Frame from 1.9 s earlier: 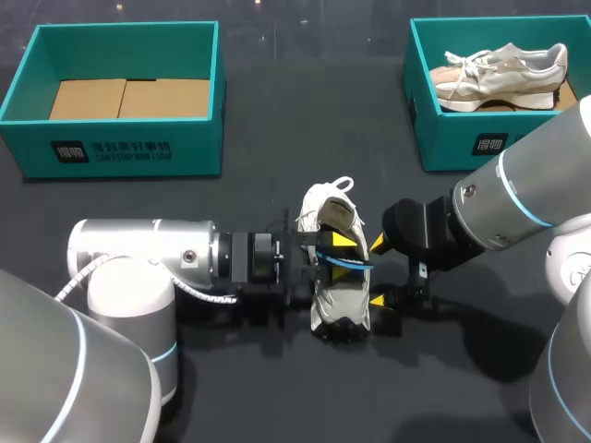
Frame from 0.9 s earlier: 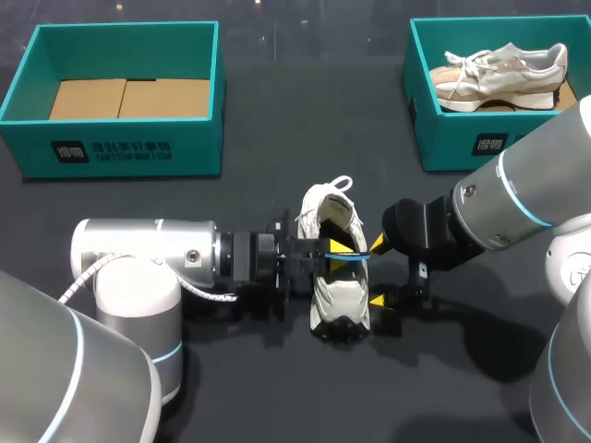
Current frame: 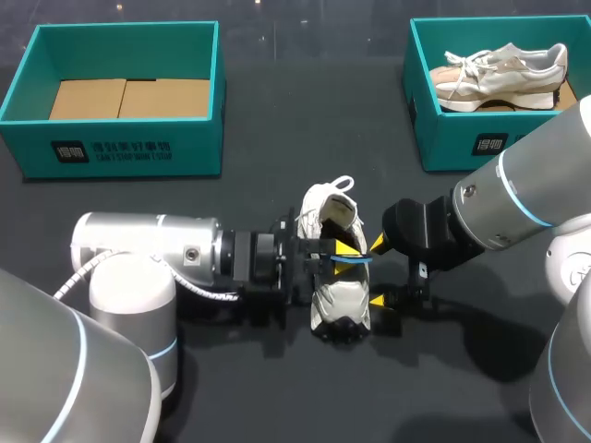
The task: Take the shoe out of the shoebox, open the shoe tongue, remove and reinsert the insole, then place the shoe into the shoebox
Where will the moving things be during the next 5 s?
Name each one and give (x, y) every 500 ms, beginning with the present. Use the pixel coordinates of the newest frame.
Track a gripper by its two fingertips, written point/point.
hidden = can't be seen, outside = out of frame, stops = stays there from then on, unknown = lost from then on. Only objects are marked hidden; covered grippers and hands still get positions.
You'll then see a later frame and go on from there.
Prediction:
robot's left gripper: (359, 258)/(359, 261) (352, 257)/(352, 260) (356, 245)/(355, 268) (352, 260)/(352, 264) (356, 255)/(356, 262) (357, 258)/(356, 266) (352, 263)/(352, 267) (356, 252)/(352, 275) (350, 247)/(344, 271) (329, 240)/(322, 262) (294, 231)/(284, 250)
robot's right gripper: (375, 304)/(374, 257) (375, 304)/(374, 257) (375, 304)/(374, 257) (375, 304)/(374, 257) (375, 304)/(374, 257) (375, 304)/(374, 257) (375, 304)/(374, 257) (375, 304)/(374, 257) (382, 294)/(384, 248) (427, 289)/(426, 241) (454, 291)/(451, 243)

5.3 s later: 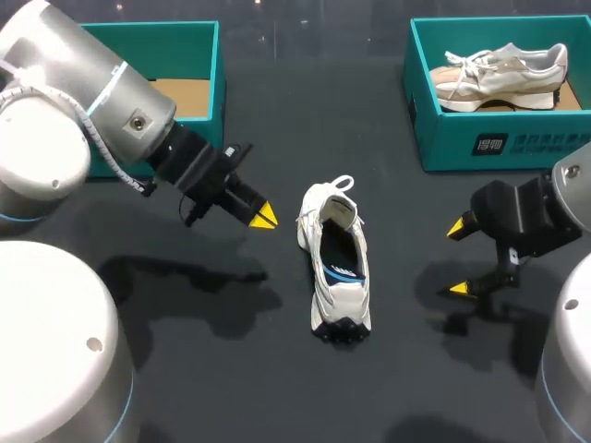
robot's left gripper: (273, 225)/(272, 226) (272, 228)/(272, 228) (303, 237)/(303, 237) (322, 245)/(322, 245) (327, 271)/(326, 271) (331, 284)/(331, 284) (335, 278)/(335, 278) (338, 278)/(338, 278) (334, 301)/(334, 301) (348, 297)/(348, 297) (341, 298)/(341, 298)
robot's right gripper: (455, 291)/(452, 242) (458, 289)/(456, 241) (490, 287)/(489, 240) stops

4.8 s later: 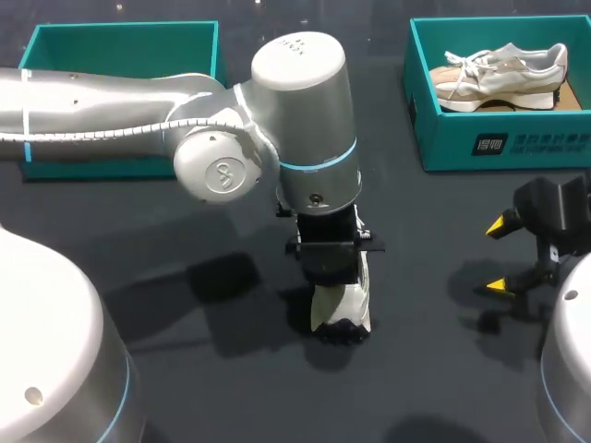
robot's left gripper: (344, 293)/(343, 293) (339, 305)/(339, 305) (356, 293)/(356, 293) (351, 311)/(351, 311) (345, 297)/(345, 297) (343, 307)/(343, 307) (343, 289)/(343, 289) (339, 307)/(339, 307) (344, 291)/(344, 291) (344, 266)/(344, 266) (345, 259)/(335, 262)

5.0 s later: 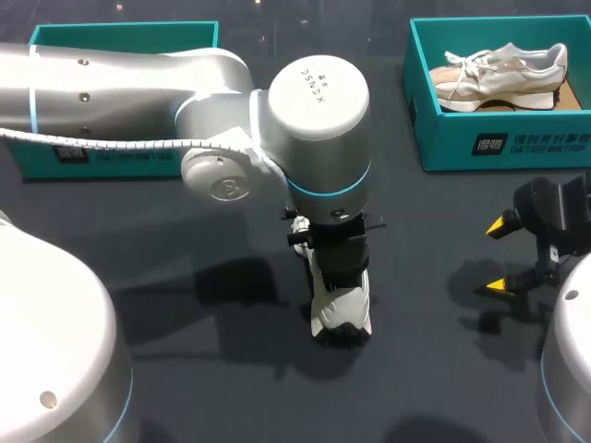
robot's left gripper: (345, 259)/(335, 262) (348, 255)/(329, 259) (352, 249)/(327, 254) (354, 243)/(325, 249) (359, 238)/(318, 246) (360, 235)/(318, 241) (361, 231)/(318, 237) (356, 223)/(315, 230) (343, 204)/(302, 212) (336, 176)/(317, 181) (343, 192)/(324, 196)

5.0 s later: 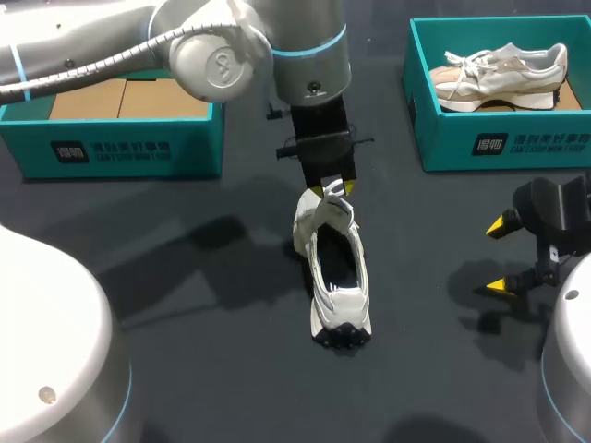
robot's left gripper: (343, 192)/(324, 196) (340, 217)/(324, 220) (341, 202)/(325, 207) (347, 224)/(332, 227) (339, 241)/(326, 244) (342, 263)/(329, 265) (348, 244)/(332, 249) (352, 216)/(314, 236) (369, 220)/(323, 250) (360, 227)/(336, 276) (352, 240)/(356, 296)

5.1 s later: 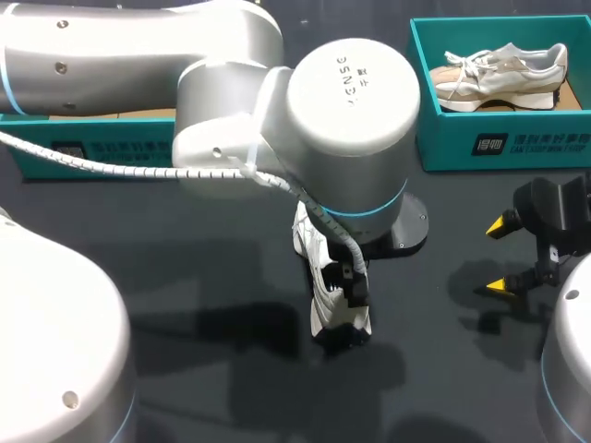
white sneaker with black sole: (332, 265) (332, 265) (332, 265) (332, 265) (332, 265) (330, 251) (327, 219) (322, 179) (316, 170) (278, 109) (224, 66)
black insole with blue edge: (336, 259) hidden hidden hidden hidden hidden hidden hidden hidden (277, 114) (223, 71)
robot's left gripper: (351, 243)/(359, 299) (348, 274)/(357, 327) (341, 293)/(350, 344) (344, 306)/(354, 356) (346, 317)/(352, 346) (345, 327)/(346, 334) (337, 301)/(338, 308) (318, 256)/(318, 263) (312, 247)/(311, 254) (258, 174)/(257, 180) (205, 140)/(202, 146)

